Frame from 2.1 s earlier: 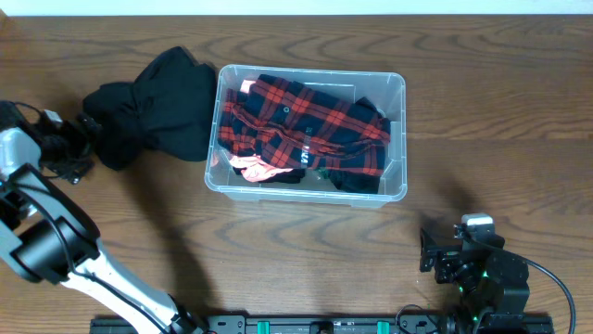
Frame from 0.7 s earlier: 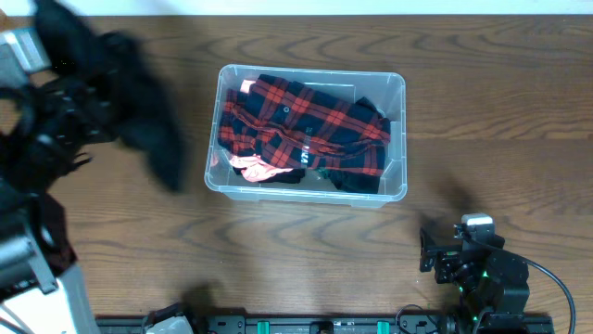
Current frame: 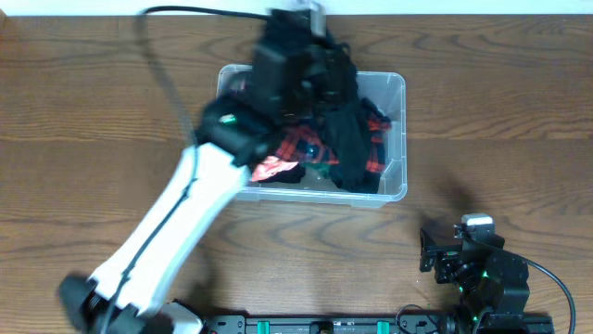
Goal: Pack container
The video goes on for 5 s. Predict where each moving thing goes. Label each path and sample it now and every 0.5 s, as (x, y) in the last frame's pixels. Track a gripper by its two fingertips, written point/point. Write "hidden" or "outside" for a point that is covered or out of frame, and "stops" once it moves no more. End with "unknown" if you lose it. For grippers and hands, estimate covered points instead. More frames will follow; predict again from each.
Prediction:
black garment: (341, 116) (357, 122) (355, 126) (353, 129) (349, 130) (345, 131) (340, 132) (339, 135) (336, 137) (332, 136) (330, 135)
left gripper: (341, 74)/(345, 87) (361, 82)/(367, 91) (344, 96)/(355, 109) (327, 110)/(343, 127) (321, 117)/(339, 135) (322, 118)/(342, 137) (324, 120)/(344, 139) (329, 105)/(351, 125) (331, 104)/(356, 123) (275, 126)/(311, 141) (184, 155)/(235, 162)

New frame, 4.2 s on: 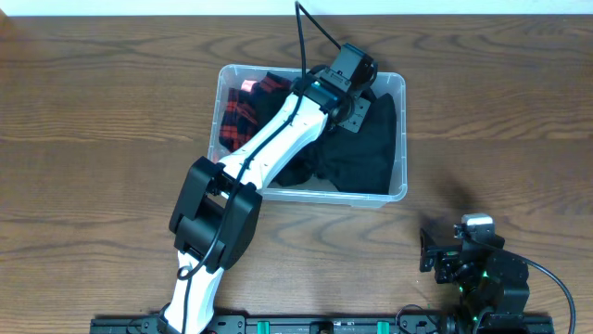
left gripper: (330, 109)/(356, 128) (239, 138)/(280, 150) (147, 166)/(205, 171) (78, 189)/(148, 189) (98, 193)/(163, 193) (118, 200)/(178, 198) (136, 217)/(193, 212) (143, 215)/(197, 209) stops

